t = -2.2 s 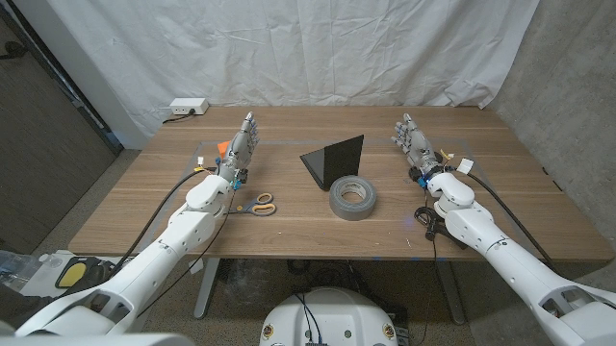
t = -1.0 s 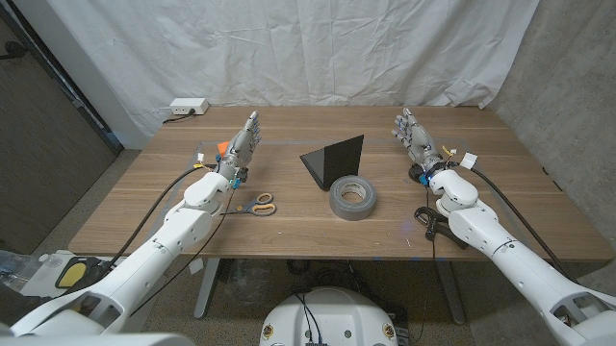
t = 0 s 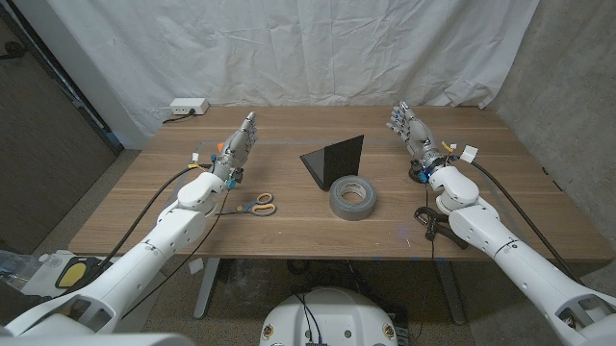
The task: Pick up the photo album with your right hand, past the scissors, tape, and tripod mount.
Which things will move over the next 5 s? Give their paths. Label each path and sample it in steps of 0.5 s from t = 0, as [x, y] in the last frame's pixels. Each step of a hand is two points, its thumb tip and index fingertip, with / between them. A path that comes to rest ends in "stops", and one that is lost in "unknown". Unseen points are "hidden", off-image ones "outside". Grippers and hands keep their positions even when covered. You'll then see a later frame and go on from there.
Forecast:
right robot hand: [402, 111]/[401, 102] [402, 108]/[402, 98] [401, 104]/[402, 95] [398, 102]/[400, 93] [394, 101]/[398, 92] [389, 98]/[391, 90] [384, 96]/[385, 88] [380, 95]/[382, 87] [377, 95]/[379, 86] [376, 96]/[375, 84] [373, 101]/[371, 84]

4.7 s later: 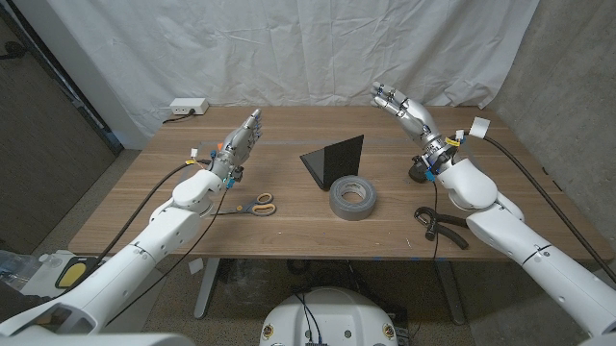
right robot hand: [375, 98]/[373, 84] [371, 103]/[370, 85] [367, 107]/[366, 86] [363, 111]/[363, 86] [356, 116]/[358, 90] [350, 121]/[350, 94] [349, 124]/[347, 96] [348, 126]/[347, 95] [346, 129]/[344, 96] [345, 131]/[340, 98] [344, 132]/[337, 100]

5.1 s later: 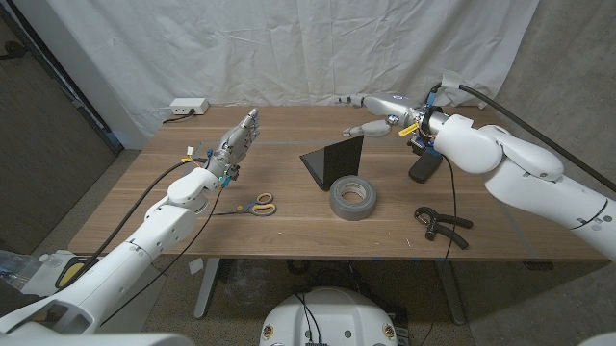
right robot hand: [344, 133]/[336, 100] [344, 135]/[337, 102] [346, 139]/[339, 105] [347, 144]/[338, 111] [347, 148]/[337, 118] [347, 152]/[335, 125] [346, 154]/[333, 128] [343, 156]/[331, 131] [341, 157]/[328, 133] stops

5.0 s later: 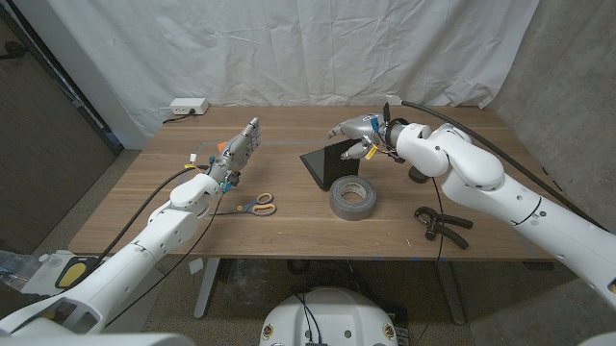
right robot hand: [342, 158]/[328, 136] [343, 158]/[331, 139] [344, 158]/[333, 142] [345, 158]/[335, 143] [346, 156]/[339, 144] [348, 155]/[340, 145] [347, 154]/[341, 145] [345, 154]/[339, 145] [344, 153]/[338, 144] [345, 151]/[340, 143] [347, 148]/[342, 139]

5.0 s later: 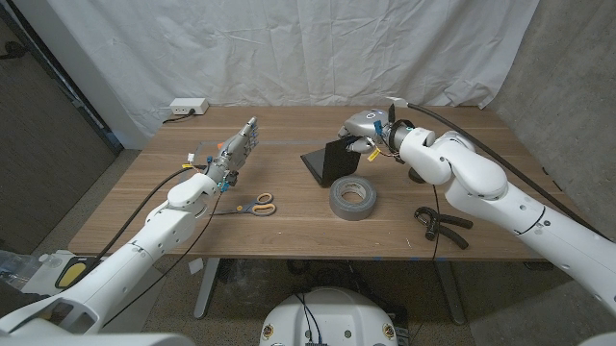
black photo album: [334, 159] [336, 155] [340, 148] [342, 144] [344, 140] [344, 135] [342, 130] [339, 128] [337, 127] [335, 125] [336, 120]
right robot hand: [347, 148]/[342, 139] [347, 143]/[342, 135] [350, 135]/[345, 126] [352, 131]/[346, 122] [353, 126]/[346, 118] [353, 120]/[346, 111] [351, 114]/[344, 105] [349, 108]/[343, 98] [347, 102]/[341, 93] [345, 96]/[339, 87] [346, 91]/[340, 80]

